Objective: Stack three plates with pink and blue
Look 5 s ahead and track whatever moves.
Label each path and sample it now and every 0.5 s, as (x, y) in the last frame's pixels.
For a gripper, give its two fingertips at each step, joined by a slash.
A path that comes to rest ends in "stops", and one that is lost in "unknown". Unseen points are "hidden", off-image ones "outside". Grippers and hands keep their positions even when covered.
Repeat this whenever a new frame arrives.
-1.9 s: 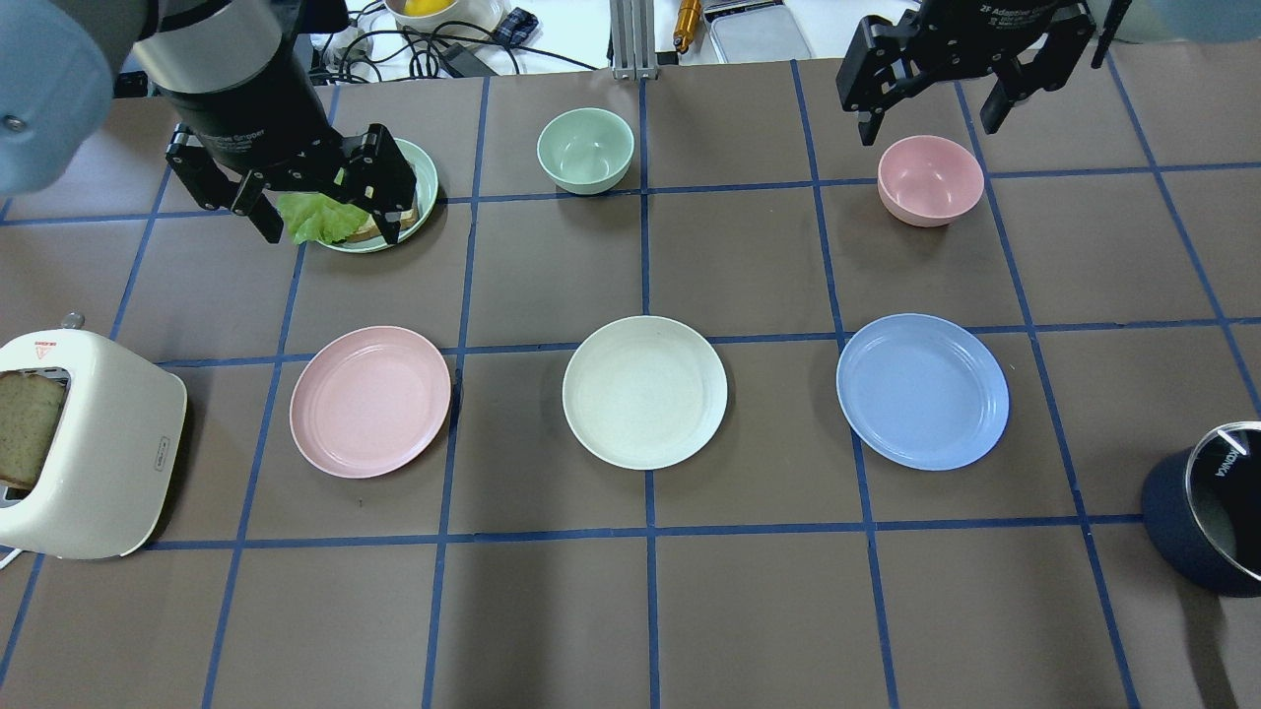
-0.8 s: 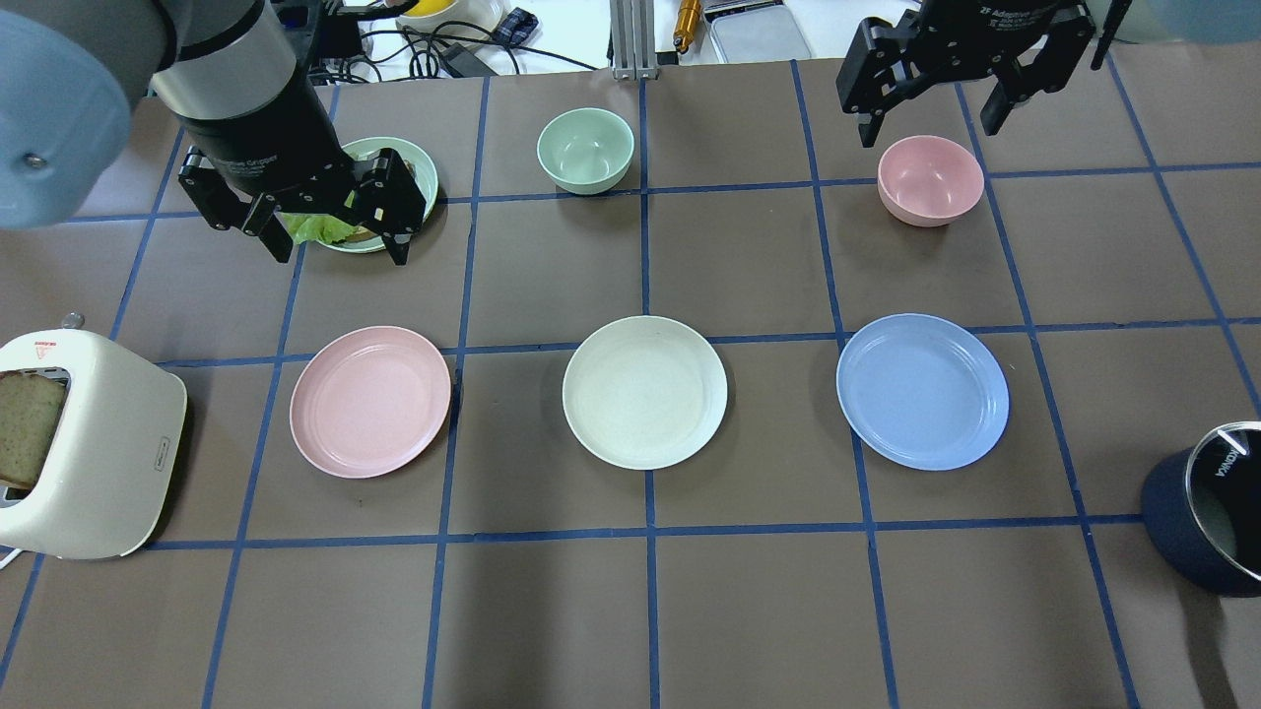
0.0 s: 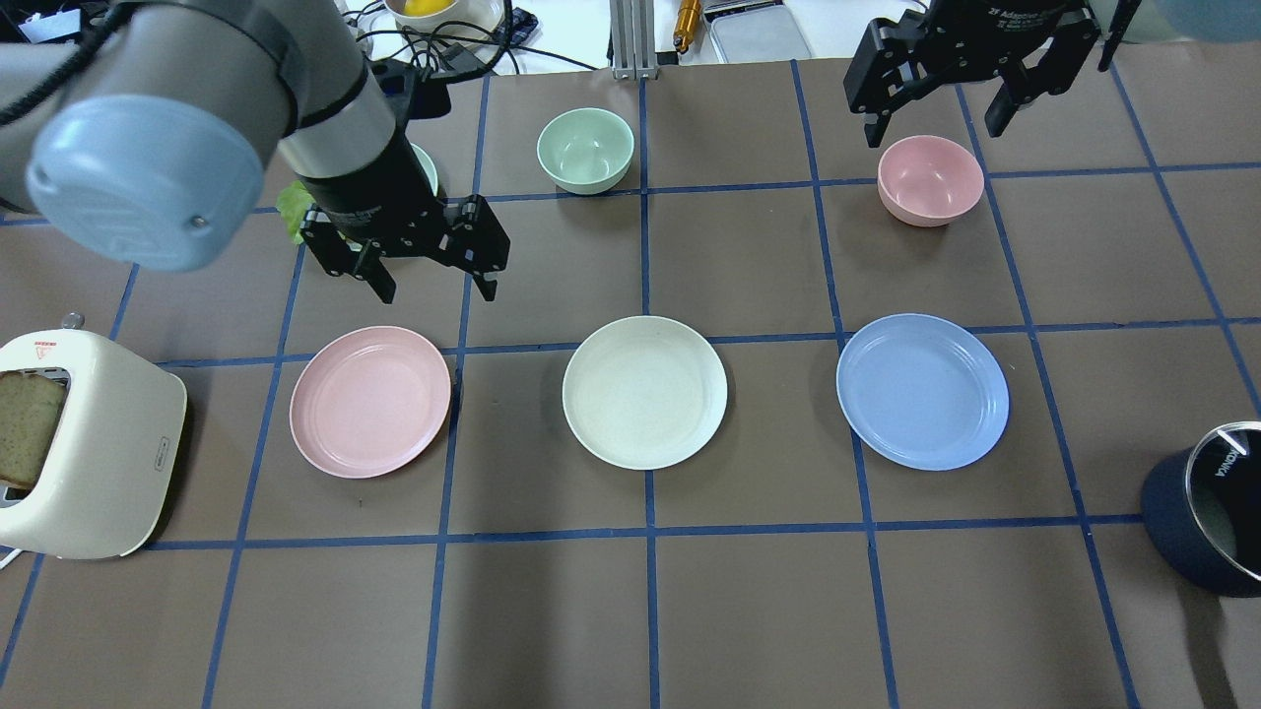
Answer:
pink plate: (370, 402) (370, 402) (370, 402) (370, 402) (370, 402) (370, 402) (364, 394) (359, 388) (375, 368) (394, 345) (420, 322)
blue plate: (922, 392) (922, 392) (922, 392) (922, 392) (922, 392) (922, 392) (926, 387) (930, 382) (930, 365) (930, 344) (929, 323)
robot's left gripper: (394, 296)/(486, 293) (419, 357)/(494, 360) (420, 376)/(470, 380) (430, 386)/(468, 388) (429, 384)/(466, 385) (430, 386)/(464, 386) (436, 388)/(461, 388) (432, 385)/(435, 385) (436, 359)/(440, 359) (478, 326)/(482, 326) (552, 316)/(556, 316)
robot's right gripper: (874, 139)/(985, 130) (886, 145)/(995, 139) (890, 210)/(986, 208) (922, 293)/(1005, 295) (967, 341)/(1040, 341) (972, 373)/(1040, 374) (980, 378)/(1026, 378) (999, 376)/(1006, 376) (1004, 362)/(1008, 361) (1012, 321)/(1015, 321) (997, 289)/(1001, 289)

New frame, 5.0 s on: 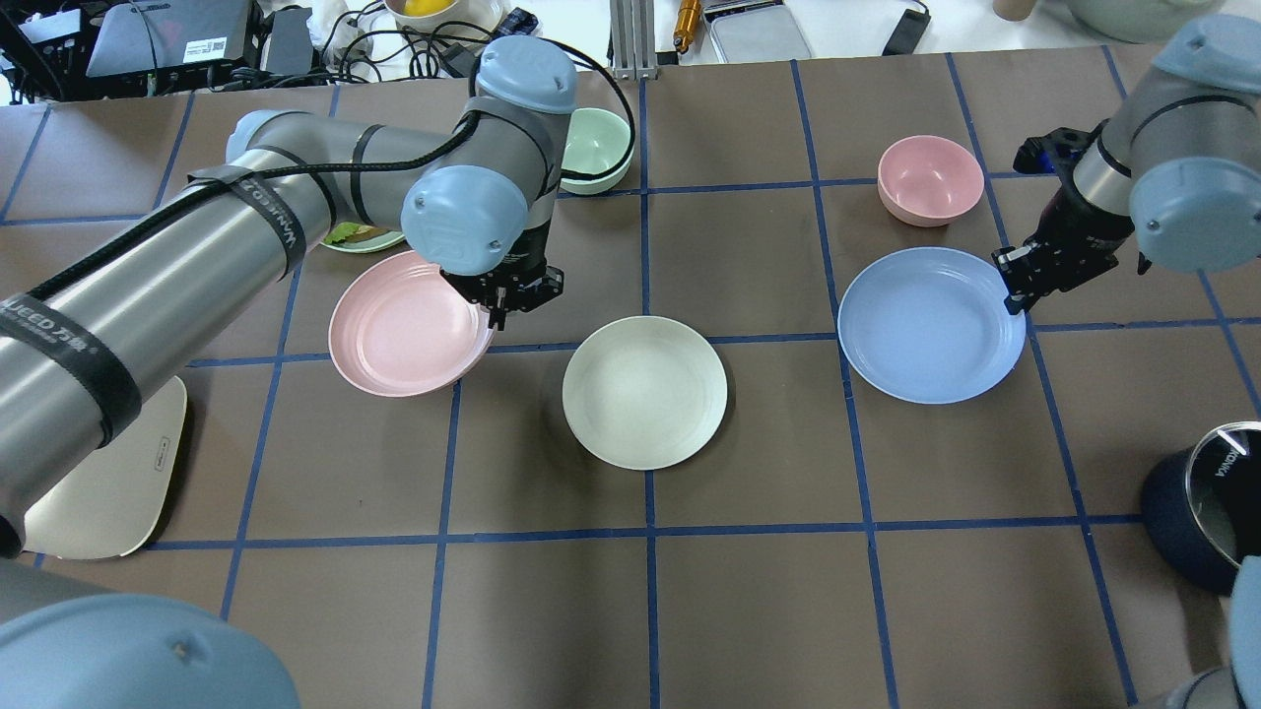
pink plate: (412, 323) (530, 318) (598, 337) (631, 354) (635, 369) (639, 384) stops
blue plate: (930, 325) (918, 304) (925, 307) (928, 307) stops
robot's left gripper: (545, 317)/(548, 318) (640, 317)/(644, 317) (696, 330)/(700, 330) (705, 353)/(708, 353) (713, 366)/(716, 366) (714, 371)/(717, 371) (714, 374)/(717, 374) (719, 376)/(722, 376) (714, 375)/(717, 375) (714, 369)/(717, 369) (712, 365)/(724, 364)

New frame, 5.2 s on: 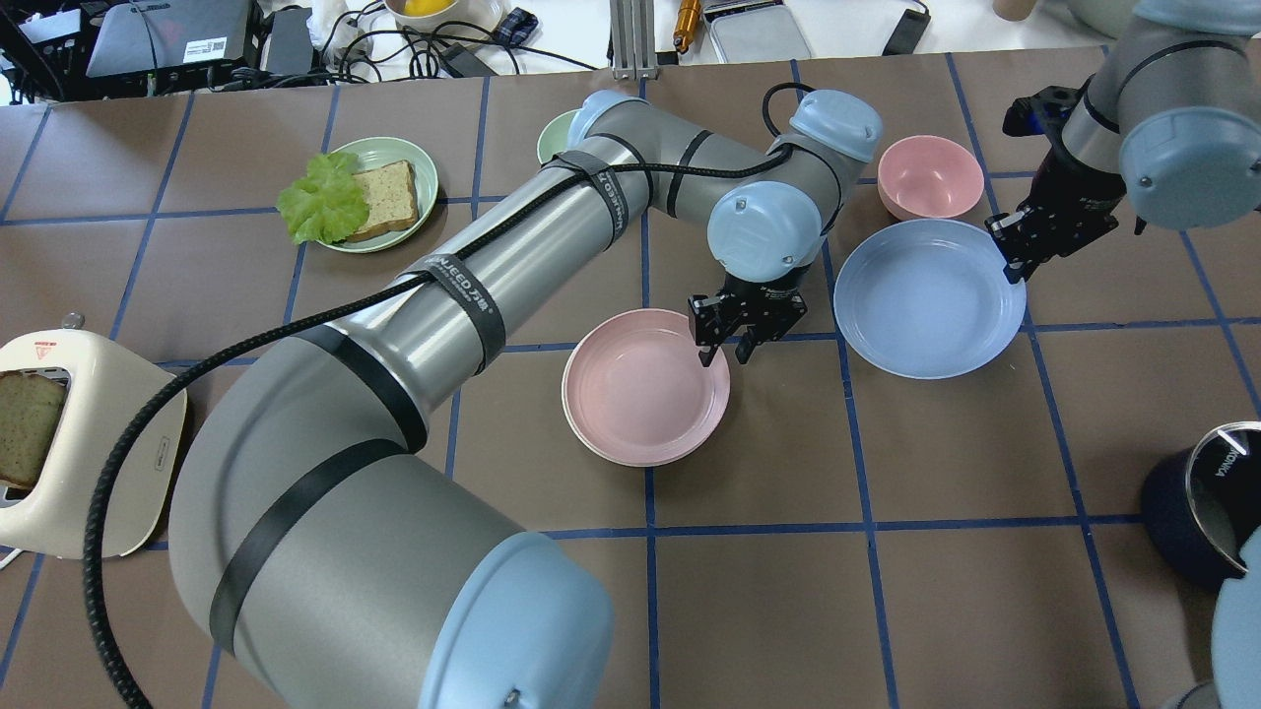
blue plate: (928, 297) (916, 296) (872, 302) (810, 307) (719, 323) (674, 343) (656, 364) (644, 382) stops
robot's left gripper: (703, 359)/(738, 357) (681, 325)/(753, 324) (626, 262)/(707, 264) (554, 206)/(644, 210) (454, 182)/(551, 190) (370, 180)/(472, 192) (337, 180)/(444, 189) (331, 176)/(440, 183) (327, 189)/(436, 199) (336, 218)/(441, 229) (308, 222)/(413, 236)
robot's right gripper: (1010, 278)/(1014, 277) (994, 277)/(998, 276) (954, 284)/(958, 284) (881, 294)/(885, 294) (797, 314)/(802, 315) (745, 340)/(749, 341) (740, 350)/(748, 351) (779, 270)/(835, 267) (847, 210)/(936, 197) (901, 183)/(1015, 166) (901, 162)/(1016, 145)

